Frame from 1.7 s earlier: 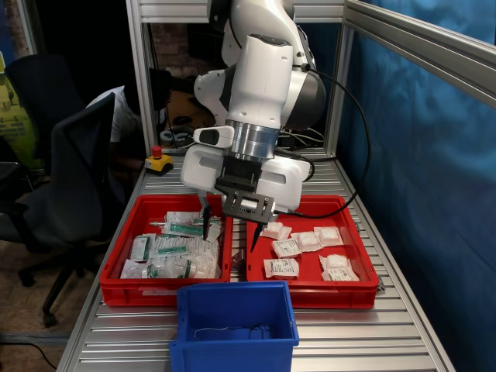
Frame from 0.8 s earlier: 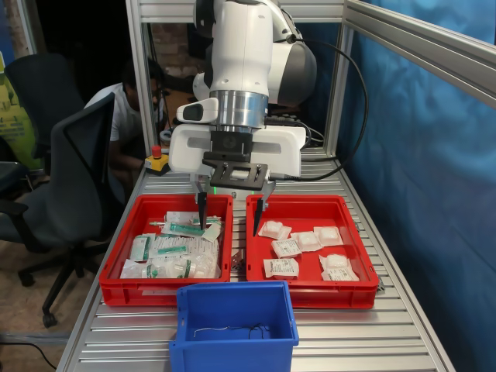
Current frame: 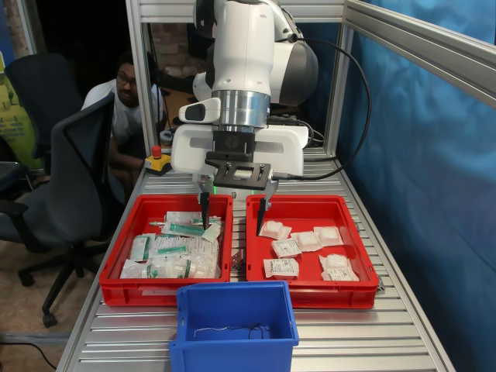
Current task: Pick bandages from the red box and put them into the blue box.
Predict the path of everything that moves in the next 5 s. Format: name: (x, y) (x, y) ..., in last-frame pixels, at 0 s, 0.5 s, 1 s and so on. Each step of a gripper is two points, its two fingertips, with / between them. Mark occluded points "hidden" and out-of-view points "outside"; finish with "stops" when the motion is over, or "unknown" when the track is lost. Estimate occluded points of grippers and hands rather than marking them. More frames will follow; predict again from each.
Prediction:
gripper: (207, 218)/(256, 225) (207, 218)/(256, 225) (207, 218)/(256, 225) (207, 218)/(256, 225) (207, 218)/(256, 225) (208, 219)/(256, 226) (235, 222)/(283, 228) (273, 233)/(316, 237) (274, 211)/(313, 212) (267, 212)/(303, 213) (266, 221)/(301, 221)

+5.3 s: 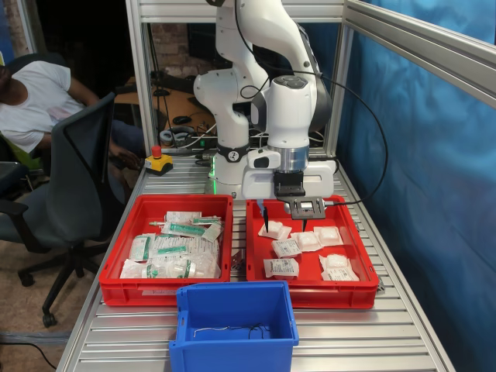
gripper: (268, 224)/(302, 224) (271, 232)/(305, 231) (278, 232)/(312, 230) (281, 236)/(314, 234) (281, 238)/(313, 236) (281, 238)/(313, 236) (277, 243)/(310, 241) (274, 245)/(306, 244) (271, 250)/(303, 249) (271, 256)/(302, 255) (271, 257)/(303, 256)

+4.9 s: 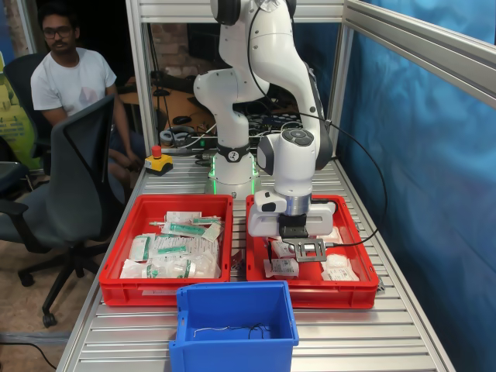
white wrapped bandage packet: (281, 267) (282, 267) (283, 267) (284, 268) (286, 269) (287, 269) (290, 271) (293, 272) stops
gripper: (271, 256)/(303, 256) (271, 260)/(302, 259) (272, 261)/(303, 260) (271, 263)/(301, 262) (271, 263)/(301, 263) (273, 263)/(298, 263) (278, 263)/(293, 263) (284, 263)/(287, 263) stops

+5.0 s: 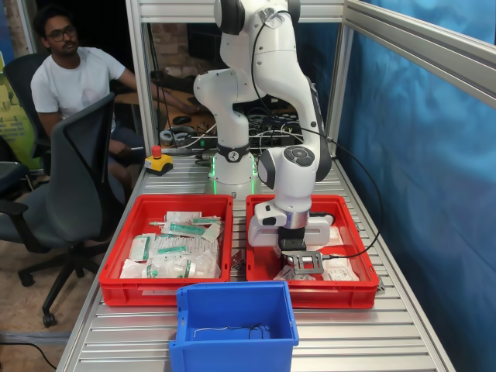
gripper: (285, 263)/(285, 263) (279, 263)/(291, 263) (271, 264)/(295, 263) (261, 265)/(291, 265) (259, 261)/(289, 262) (257, 260)/(288, 262) (257, 261)/(289, 263) (257, 265)/(290, 267) (260, 270)/(293, 272) (270, 270)/(303, 271) (277, 270)/(310, 270)

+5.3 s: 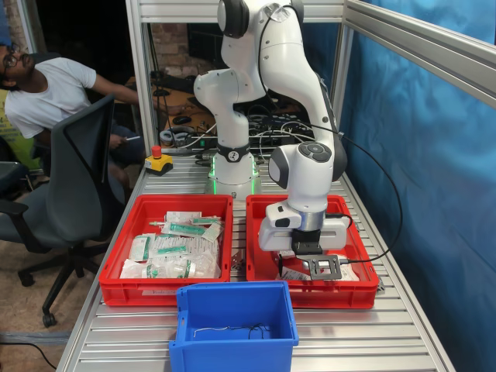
white wrapped bandage packet: (294, 273) (294, 273) (293, 273) (292, 274) (291, 274) (290, 274) (288, 274) (288, 275) (288, 275) (288, 275) (290, 259)
gripper: (281, 270)/(313, 269) (282, 271)/(314, 270) (274, 275)/(306, 275) (273, 276)/(305, 276) (271, 277)/(303, 277) (268, 277)/(300, 278) (269, 278)/(294, 278) (275, 278)/(287, 278) (279, 278)/(283, 278) (279, 278)/(283, 278) (282, 258)/(287, 259)

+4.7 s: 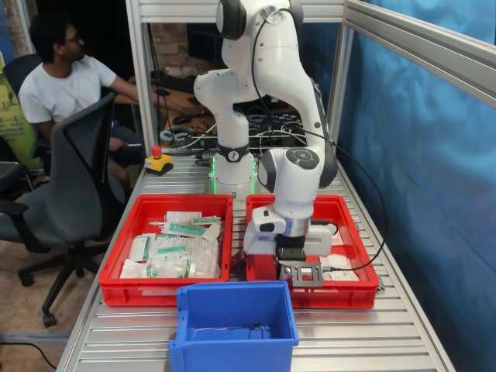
white wrapped bandage packet: (288, 274) (291, 250) (281, 215) (248, 218) (232, 240) (232, 257) (232, 256) (231, 262) (225, 296) (219, 331) (218, 338)
gripper: (279, 275)/(284, 275) (285, 245)/(290, 245) (274, 214)/(280, 214) (238, 207)/(244, 208) (227, 237)/(233, 239) (227, 252)/(233, 253) (227, 251)/(233, 252) (226, 250)/(233, 252) (219, 249)/(240, 253) (211, 247)/(248, 255) (208, 246)/(251, 255)

